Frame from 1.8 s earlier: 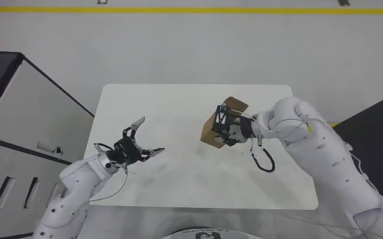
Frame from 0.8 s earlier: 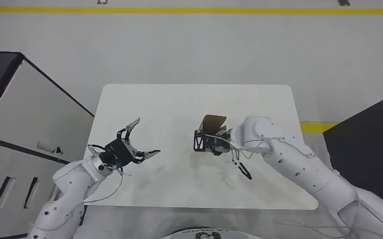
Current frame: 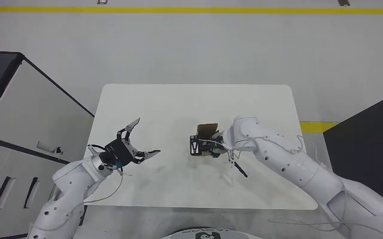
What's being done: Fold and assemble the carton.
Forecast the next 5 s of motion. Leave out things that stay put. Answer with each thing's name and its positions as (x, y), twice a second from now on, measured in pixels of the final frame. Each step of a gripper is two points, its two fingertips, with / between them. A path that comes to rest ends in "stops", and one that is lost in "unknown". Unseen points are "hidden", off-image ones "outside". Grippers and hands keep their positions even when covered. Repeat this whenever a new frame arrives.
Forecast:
brown cardboard carton: (207, 140) (207, 139) (207, 140) (208, 139) (208, 139) (209, 138) (207, 138) (205, 138) (201, 137) stops
robot's right gripper: (206, 151)/(206, 146) (204, 146)/(205, 132) (204, 139)/(204, 138) (203, 143)/(203, 143) (203, 145)/(203, 145) (202, 146)/(202, 145) (201, 142)/(201, 142) (200, 145)/(200, 145) (197, 139)/(197, 138) (200, 126)/(200, 126) (200, 126)/(206, 116)

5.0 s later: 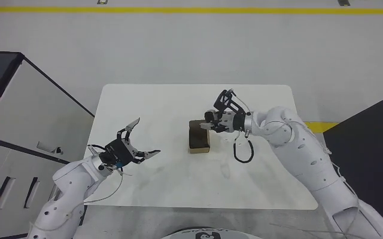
robot's left gripper: (136, 117)/(160, 152) (151, 122)/(172, 158) (183, 145)/(184, 148) (189, 144)/(190, 144) (190, 140)/(190, 140) (193, 137)/(193, 137) (197, 140)/(197, 140) stops
robot's right gripper: (200, 126)/(206, 116) (216, 131)/(224, 116) (218, 130)/(223, 125) (218, 133)/(219, 133) (214, 133)/(214, 133) (209, 134)/(209, 134) (206, 134)/(206, 134) (203, 137)/(203, 137) stops

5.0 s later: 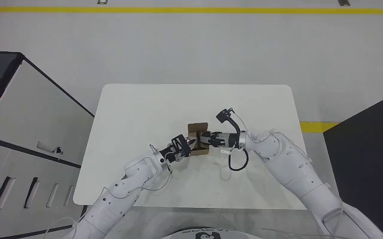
robot's left gripper: (197, 138)/(197, 138) (198, 140)/(198, 140) (198, 139)/(198, 139) (197, 139)/(197, 139) (197, 140)/(197, 141) (197, 140)/(197, 140) (194, 128)/(204, 144) (175, 122)/(198, 155) (159, 121)/(183, 154) stops
robot's right gripper: (200, 139)/(200, 139) (201, 140)/(201, 140) (201, 139)/(201, 139) (201, 139)/(201, 139) (201, 140)/(201, 140) (201, 140)/(202, 140) (205, 136)/(209, 132) (219, 131)/(220, 125) (222, 117)/(217, 117) (223, 114)/(218, 114) (214, 104)/(214, 110)

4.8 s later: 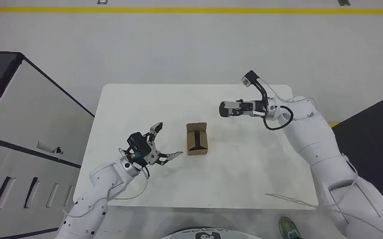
robot's left gripper: (159, 121)/(183, 154) (159, 121)/(183, 154) (159, 121)/(183, 154) (160, 126)/(182, 157) (171, 135)/(180, 147) (192, 154)/(192, 154) (189, 145)/(189, 146) (183, 139)/(183, 139) (183, 144)/(184, 144) (186, 139)/(186, 140) (183, 137)/(183, 137)
robot's right gripper: (224, 106)/(220, 111) (203, 106)/(206, 109) (199, 110)/(208, 111) (198, 110)/(205, 112) (197, 108)/(205, 110) (197, 118)/(197, 118) (198, 124)/(198, 124) (201, 128)/(201, 128) (201, 128)/(201, 128) (203, 134)/(203, 134) (206, 129)/(206, 129)

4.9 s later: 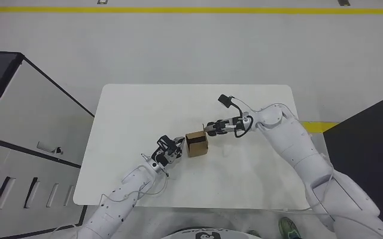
robot's left gripper: (185, 138)/(185, 138) (180, 134)/(182, 136) (164, 129)/(186, 154) (168, 131)/(184, 149) (184, 143)/(184, 143) (188, 143)/(188, 143) stops
robot's right gripper: (205, 131)/(205, 131) (211, 116)/(216, 121) (212, 119)/(221, 126) (212, 117)/(220, 125) (212, 117)/(220, 125) (212, 117)/(220, 125) (214, 121)/(224, 125) (210, 131)/(223, 131) (208, 133)/(214, 132) (204, 132)/(209, 131) (204, 135)/(208, 133)

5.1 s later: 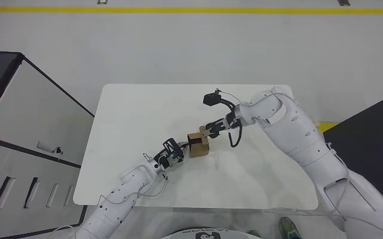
robot's right gripper: (204, 135)/(208, 133) (204, 137)/(207, 134) (203, 138)/(205, 137) (202, 137)/(206, 133) (204, 139)/(206, 137) (202, 141)/(210, 130) (200, 142)/(207, 132) (198, 139)/(207, 128) (199, 140)/(208, 130) (199, 143)/(207, 133) (198, 143)/(205, 134)

